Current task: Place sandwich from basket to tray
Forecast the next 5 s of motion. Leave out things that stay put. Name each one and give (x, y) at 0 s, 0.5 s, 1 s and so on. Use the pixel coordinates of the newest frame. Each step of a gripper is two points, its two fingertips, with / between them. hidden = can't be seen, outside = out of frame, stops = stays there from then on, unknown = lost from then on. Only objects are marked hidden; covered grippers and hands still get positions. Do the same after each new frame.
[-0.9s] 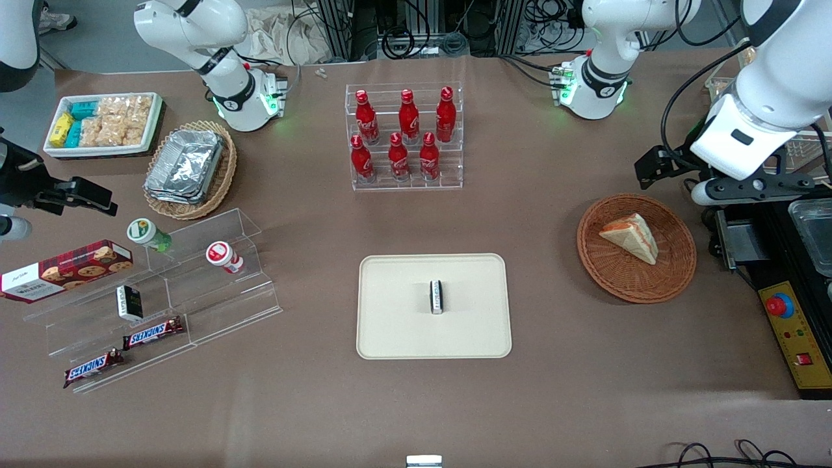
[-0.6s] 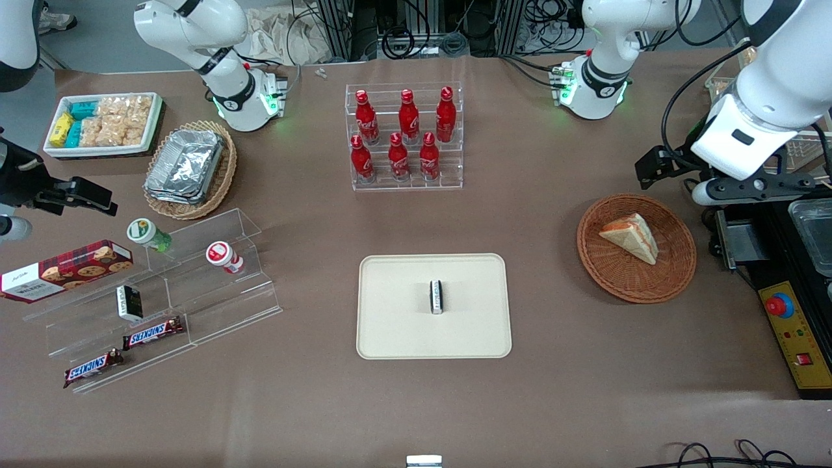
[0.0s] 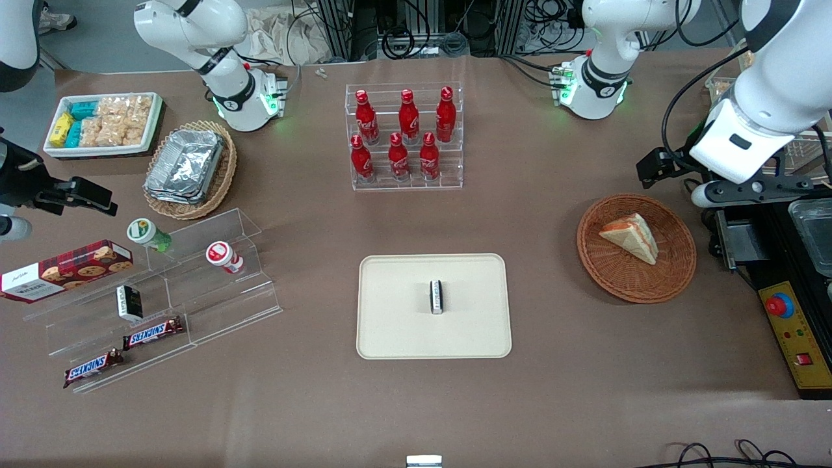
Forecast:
triangular sandwich: (632, 238) (632, 238) (632, 238) (632, 238) (632, 238) (632, 238) (633, 237) (646, 229) (617, 228) (578, 233) (522, 256)
gripper: (644, 185)/(698, 180) (668, 181)/(719, 168) (674, 193)/(711, 169) (648, 214)/(674, 186) (636, 229)/(657, 200) (629, 236)/(647, 209) (626, 239)/(637, 222) (641, 227)/(649, 218) (643, 200)/(652, 197) (565, 213)/(574, 213) (514, 240)/(522, 240)

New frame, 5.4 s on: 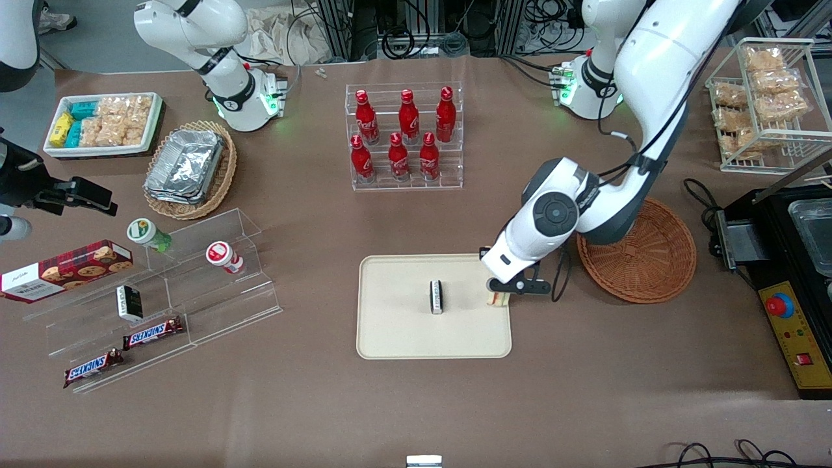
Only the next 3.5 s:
triangular sandwich: (498, 279) (494, 296) stops
gripper: (495, 264)/(503, 264) (490, 283)/(498, 283) (482, 288)/(498, 288) (471, 289)/(506, 290) (478, 263)/(519, 260) (567, 209)/(616, 208) (653, 190)/(705, 186) (649, 190)/(701, 186)

